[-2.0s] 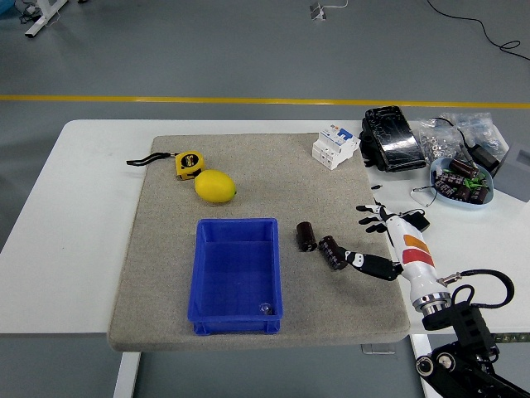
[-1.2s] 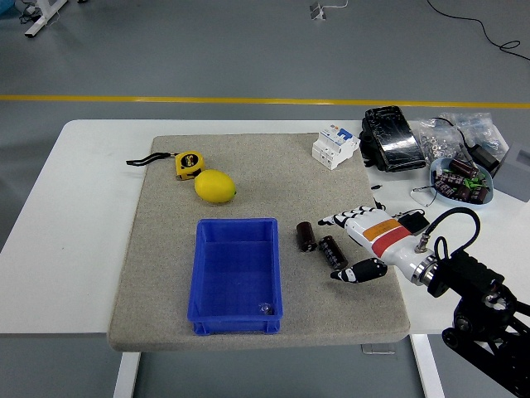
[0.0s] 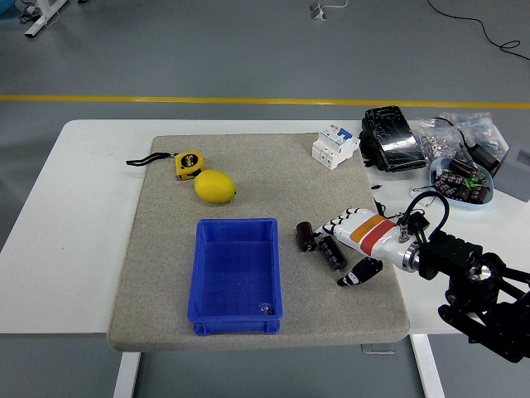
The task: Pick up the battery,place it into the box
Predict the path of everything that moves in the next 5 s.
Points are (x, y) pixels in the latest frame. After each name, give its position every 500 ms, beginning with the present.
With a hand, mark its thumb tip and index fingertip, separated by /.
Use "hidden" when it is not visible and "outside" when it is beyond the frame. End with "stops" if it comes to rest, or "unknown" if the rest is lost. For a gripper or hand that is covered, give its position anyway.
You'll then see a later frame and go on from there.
black cylindrical battery: (333, 253) (334, 255) (335, 255) (329, 240) (278, 246) (233, 283) (226, 291) (225, 294) stops
white five-fingered robot hand: (337, 283)/(313, 235) (339, 277)/(320, 238) (336, 275)/(324, 237) (327, 259)/(318, 223) (278, 267)/(264, 229) (250, 276)/(221, 217) (270, 252)/(244, 186) (298, 246)/(281, 192) (307, 251)/(294, 206) (307, 251)/(297, 210) (307, 252)/(299, 216)

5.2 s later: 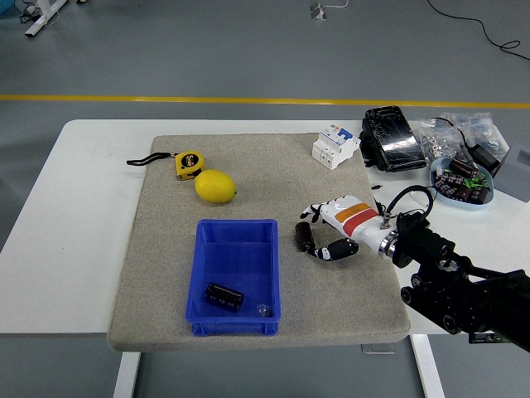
black cylindrical battery: (305, 236) (304, 236) (306, 233) (304, 233) (305, 233) (308, 232) (311, 230) (311, 230) (314, 231) (320, 229) (320, 228)
white five-fingered robot hand: (308, 251)/(301, 217) (307, 250)/(303, 221) (312, 242)/(309, 215) (313, 240)/(307, 213) (313, 247)/(298, 214) (314, 249)/(293, 213) (316, 246)/(292, 211) (320, 246)/(299, 213) (319, 245)/(302, 218) (325, 243)/(309, 215) (327, 240)/(310, 213)

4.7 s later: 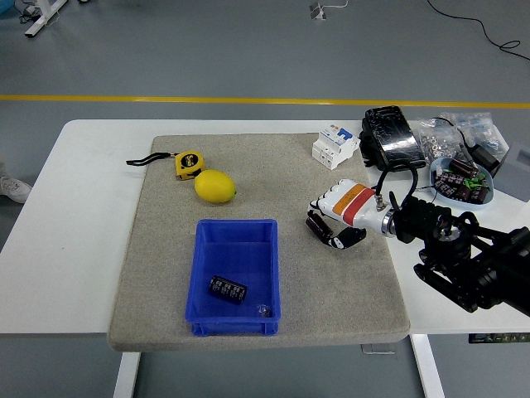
black cylindrical battery: (320, 228) (320, 227) (321, 223) (311, 214) (280, 200) (242, 229) (235, 261) (245, 268) (254, 269) stops
white five-fingered robot hand: (326, 240)/(309, 213) (327, 240)/(311, 212) (326, 235)/(315, 209) (316, 227)/(304, 199) (285, 214)/(272, 183) (253, 243)/(232, 211) (249, 268)/(217, 234) (265, 243)/(240, 199) (317, 192)/(317, 142) (409, 159)/(403, 131) (458, 170)/(439, 150)

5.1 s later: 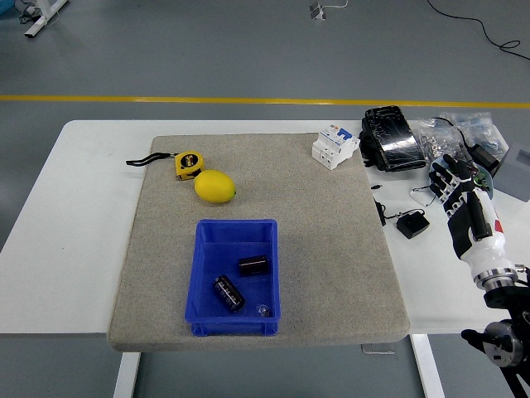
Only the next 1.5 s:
white five-fingered robot hand: (465, 174)/(444, 155) (470, 158)/(450, 148) (466, 156)/(443, 149) (464, 161)/(436, 157)

